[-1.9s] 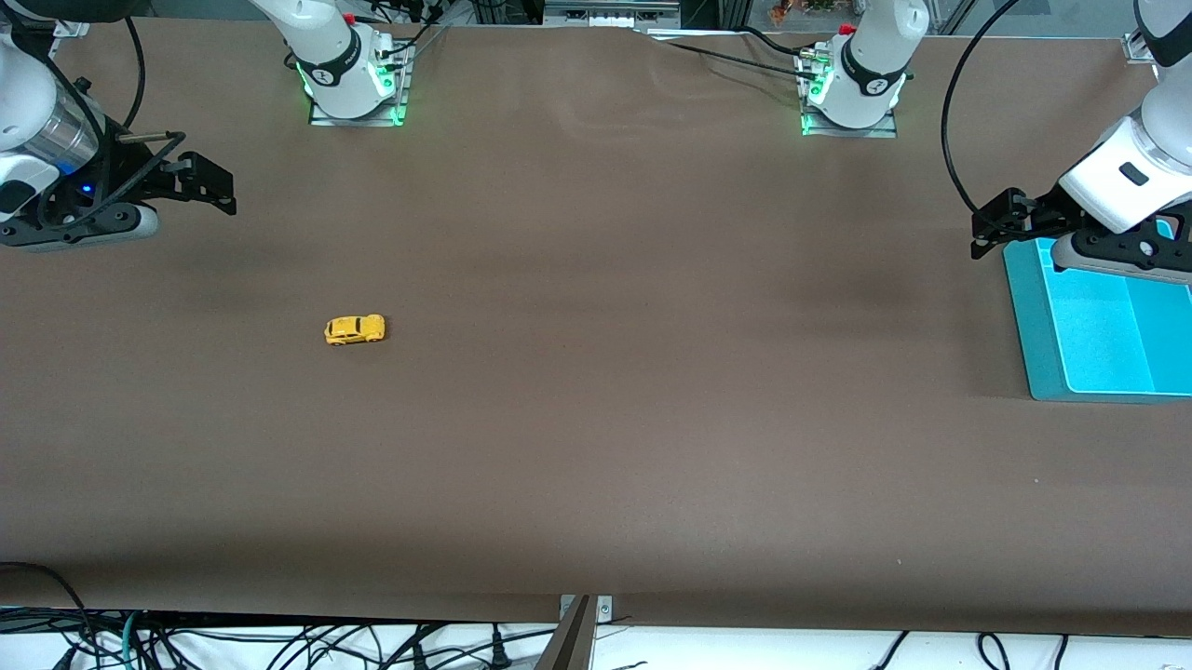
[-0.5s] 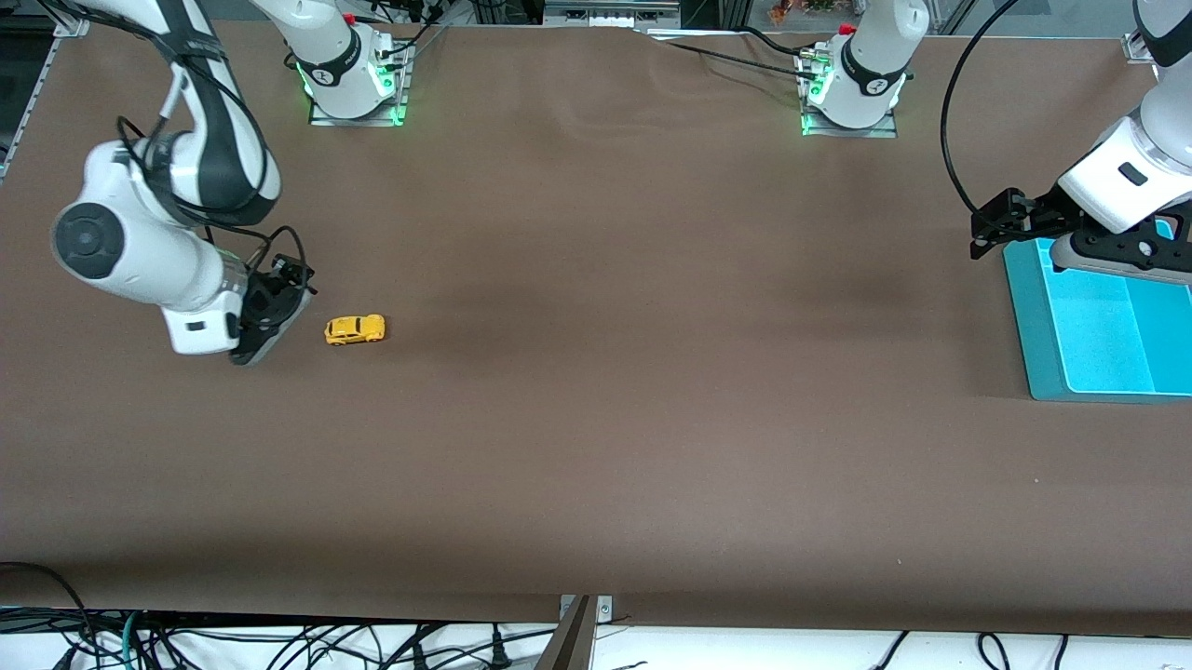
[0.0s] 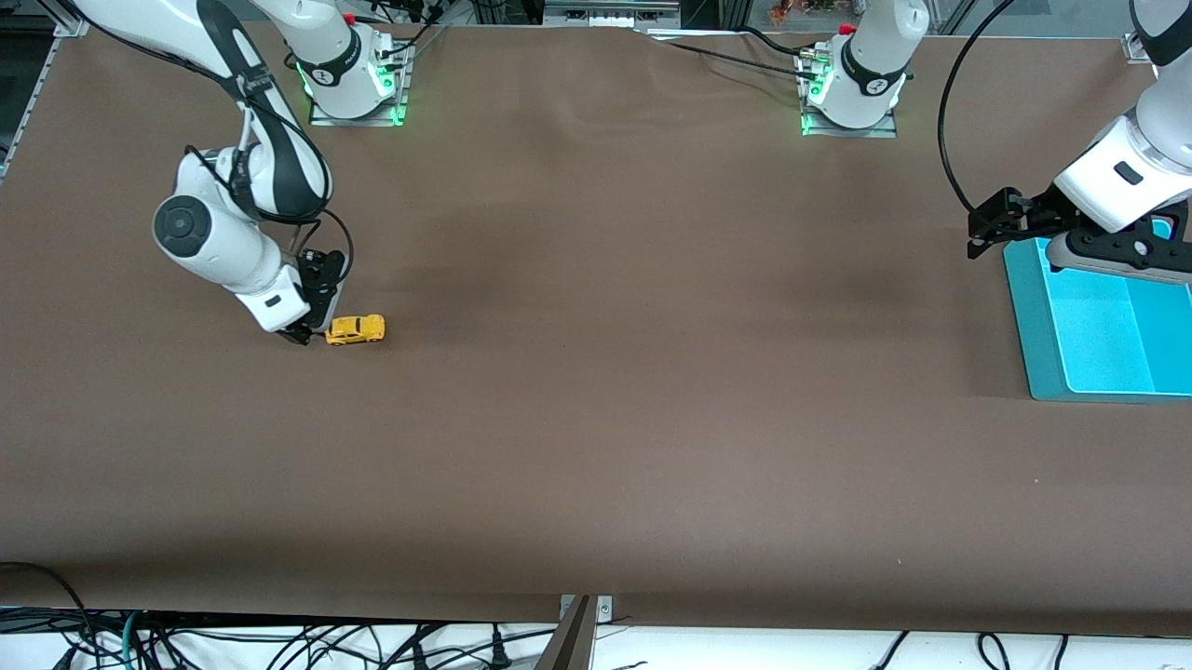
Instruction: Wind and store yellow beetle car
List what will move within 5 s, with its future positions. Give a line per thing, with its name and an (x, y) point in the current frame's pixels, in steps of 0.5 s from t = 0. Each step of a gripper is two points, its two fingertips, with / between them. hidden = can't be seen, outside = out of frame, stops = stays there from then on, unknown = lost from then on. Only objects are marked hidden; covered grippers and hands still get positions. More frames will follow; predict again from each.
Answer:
yellow beetle toy car: (354, 329) (354, 329) (354, 329) (366, 329) (389, 326) (380, 328) (336, 332) (279, 337) (281, 337) (639, 315) (887, 296)
robot's right gripper: (319, 333)/(335, 287) (338, 343)/(348, 298) (353, 341)/(359, 312) (364, 340)/(368, 319) (393, 337)/(395, 317) (388, 339)/(390, 318) (339, 345)/(342, 324) (277, 347)/(282, 326) (280, 347)/(284, 324) (265, 371)/(273, 322) (105, 284)/(153, 225)

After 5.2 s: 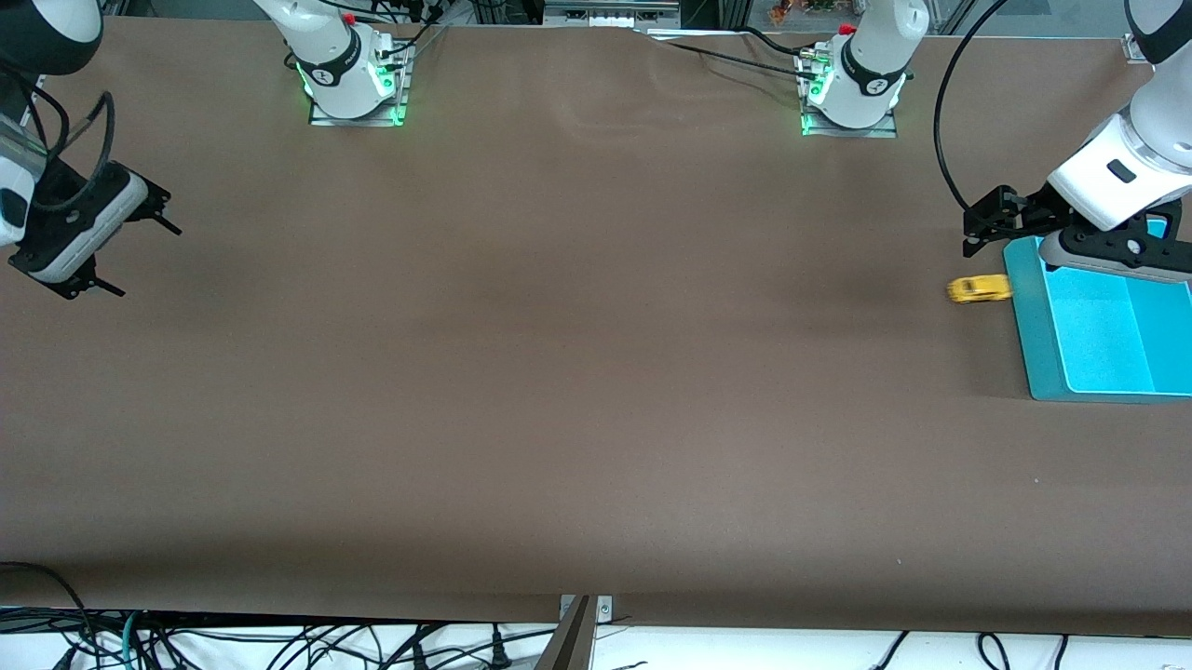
yellow beetle toy car: (978, 289) (971, 287) (970, 287) (970, 287) (970, 287) (970, 287) (970, 287) (970, 290) (970, 296) (1039, 297) (1093, 321)
robot's left gripper: (969, 250)/(1044, 263) (968, 249)/(1044, 262) (918, 220)/(986, 237) (930, 218)/(987, 246) (964, 243)/(1003, 283) (972, 262)/(998, 304) (968, 268)/(989, 311) (966, 276)/(982, 313) (967, 284)/(974, 308) (1028, 277)/(1036, 305) (1096, 303)/(1101, 330)
robot's right gripper: (120, 288)/(171, 233) (129, 259)/(198, 227) (135, 243)/(205, 229) (133, 223)/(204, 215) (135, 225)/(206, 218) (126, 225)/(198, 217) stops

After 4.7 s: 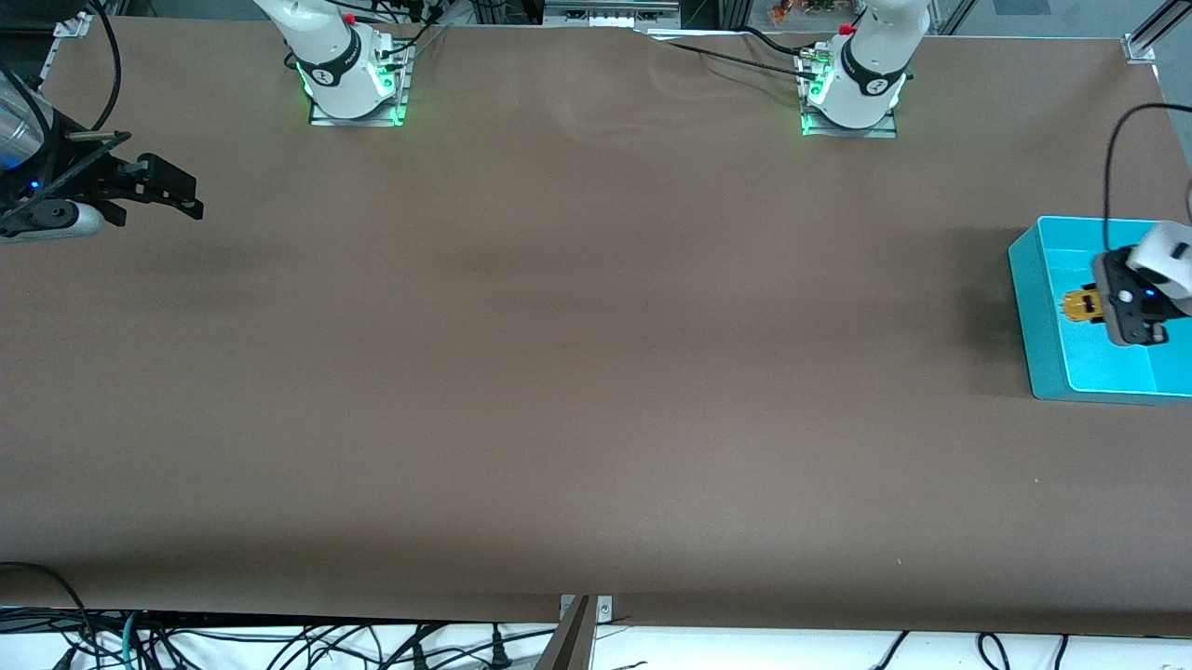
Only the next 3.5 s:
yellow beetle toy car: (1093, 305) (1092, 336) (1088, 355) hidden hidden (1080, 357) stops
robot's left gripper: (1090, 289)/(1097, 318) (1081, 314)/(1085, 341) (1122, 302)/(1133, 357) (1025, 282)/(1049, 339) (960, 250)/(1011, 295) (939, 277)/(1007, 305) (941, 278)/(1011, 282) (948, 279)/(1018, 282)

